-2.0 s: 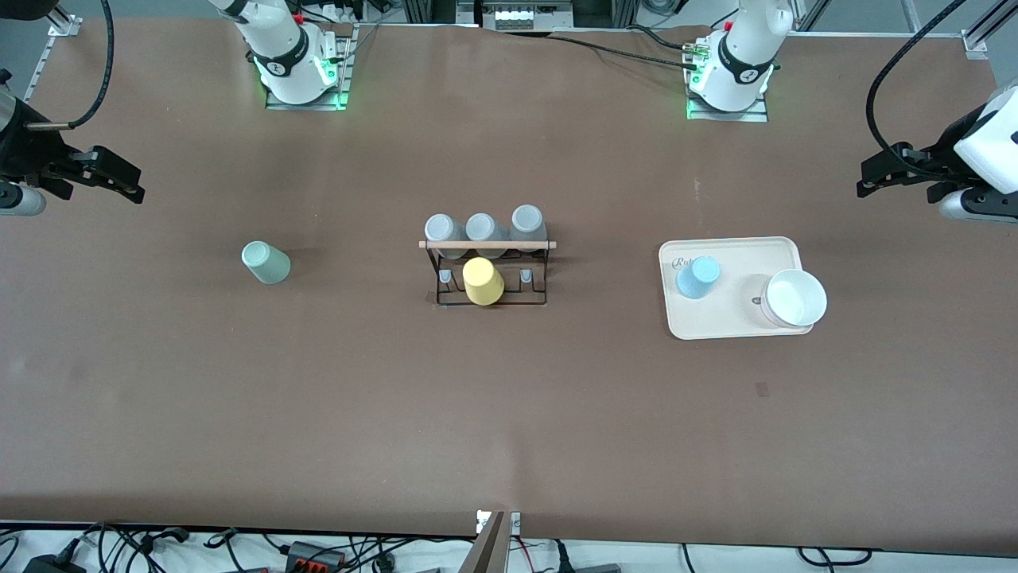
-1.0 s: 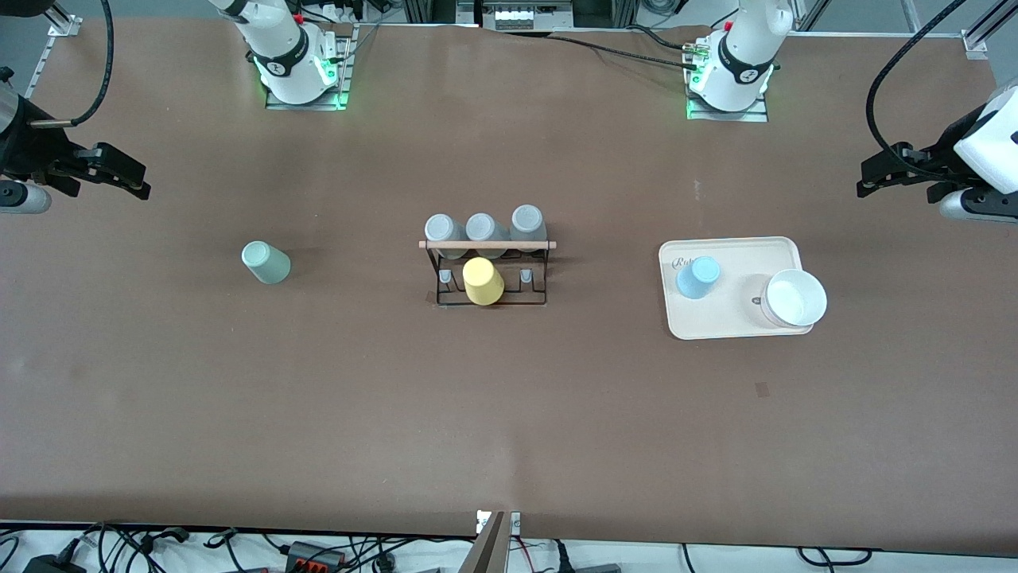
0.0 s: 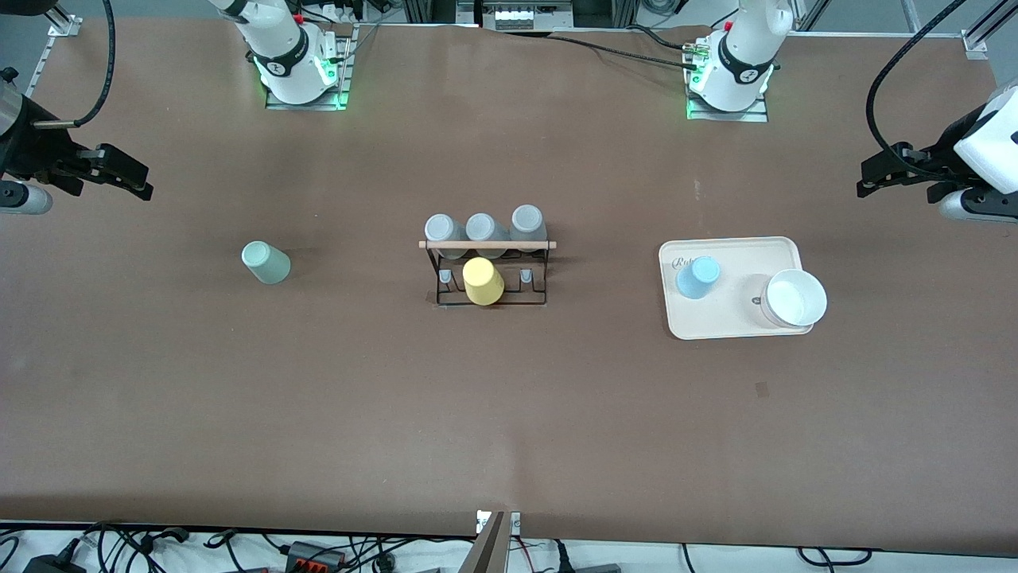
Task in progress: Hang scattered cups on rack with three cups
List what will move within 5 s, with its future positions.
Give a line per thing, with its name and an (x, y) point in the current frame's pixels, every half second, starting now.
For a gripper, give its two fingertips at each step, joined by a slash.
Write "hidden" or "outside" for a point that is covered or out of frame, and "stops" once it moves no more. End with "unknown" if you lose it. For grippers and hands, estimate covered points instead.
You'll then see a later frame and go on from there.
light blue cup: (698, 277) (698, 277) (698, 277) (698, 277) (698, 277) (698, 277) (698, 277) (693, 278) (639, 272) (563, 265) (533, 281)
robot's left gripper: (861, 192)/(926, 197) (850, 199)/(914, 205) (791, 270)/(845, 277) (724, 287)/(770, 296) (702, 277)/(745, 285) (686, 269)/(728, 278) (688, 270)/(723, 277) (691, 270)/(720, 276) (636, 255)/(669, 261) (550, 247)/(584, 248) (518, 272)/(551, 272)

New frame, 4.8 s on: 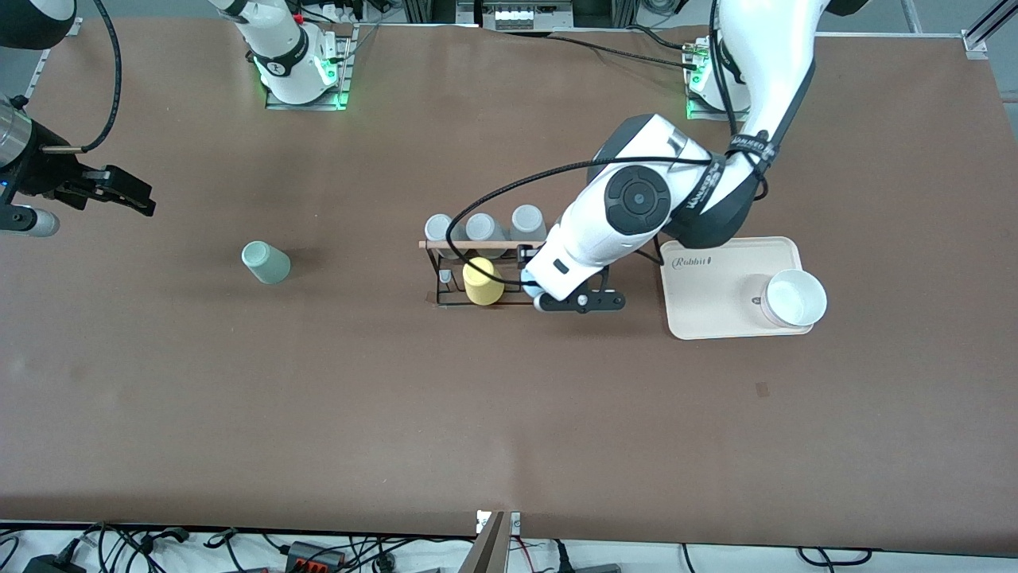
mint green cup: (266, 263) (266, 263) (266, 263) (266, 263) (266, 263) (266, 263) (266, 263) (264, 263) (271, 268) (338, 271) (406, 274)
robot's left gripper: (529, 266)/(563, 266) (510, 270)/(543, 270) (554, 287)/(605, 283) (706, 301)/(758, 288) (757, 232)/(817, 219) (755, 212)/(812, 201) (779, 209)/(837, 202) (792, 202)/(851, 195) (797, 197)/(857, 189) (803, 193)/(864, 185) (807, 191)/(869, 187)
robot's right gripper: (87, 204)/(149, 210) (89, 205)/(150, 211) (89, 206)/(151, 212) (97, 208)/(157, 214) (170, 239)/(219, 244) (212, 242)/(256, 244) (233, 257)/(274, 258) (247, 259)/(275, 259) (235, 264)/(266, 262) (283, 265)/(319, 266) (382, 260)/(417, 264)

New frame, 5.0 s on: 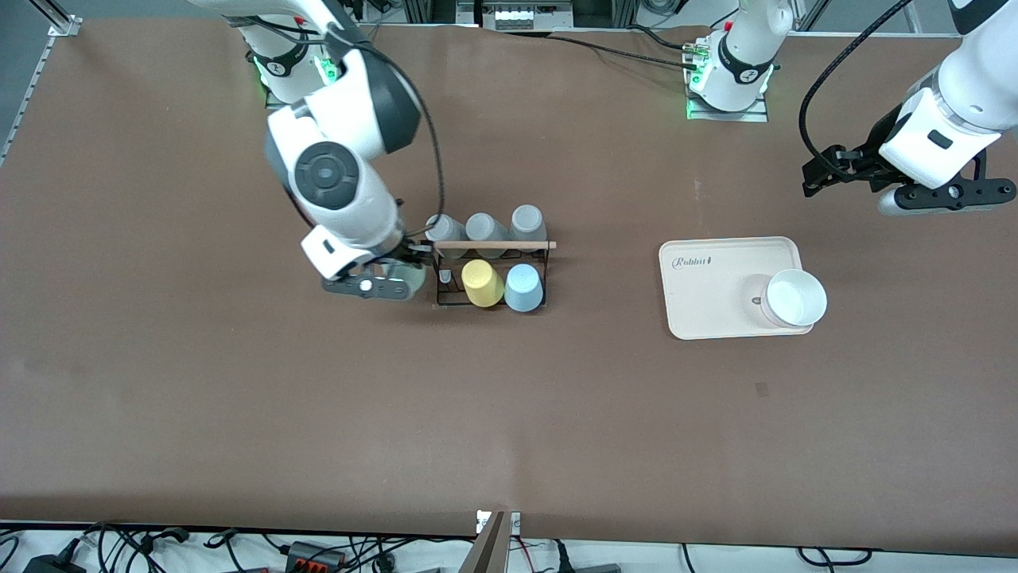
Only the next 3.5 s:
mint green cup: (406, 274) (433, 281) (440, 282) stops
robot's right gripper: (382, 260)/(417, 264) (413, 264)/(448, 269) (419, 265)/(451, 270) (414, 264)/(456, 271) (392, 276)/(440, 285) (251, 282)/(305, 292) (100, 239)/(160, 247) (90, 176)/(153, 188)

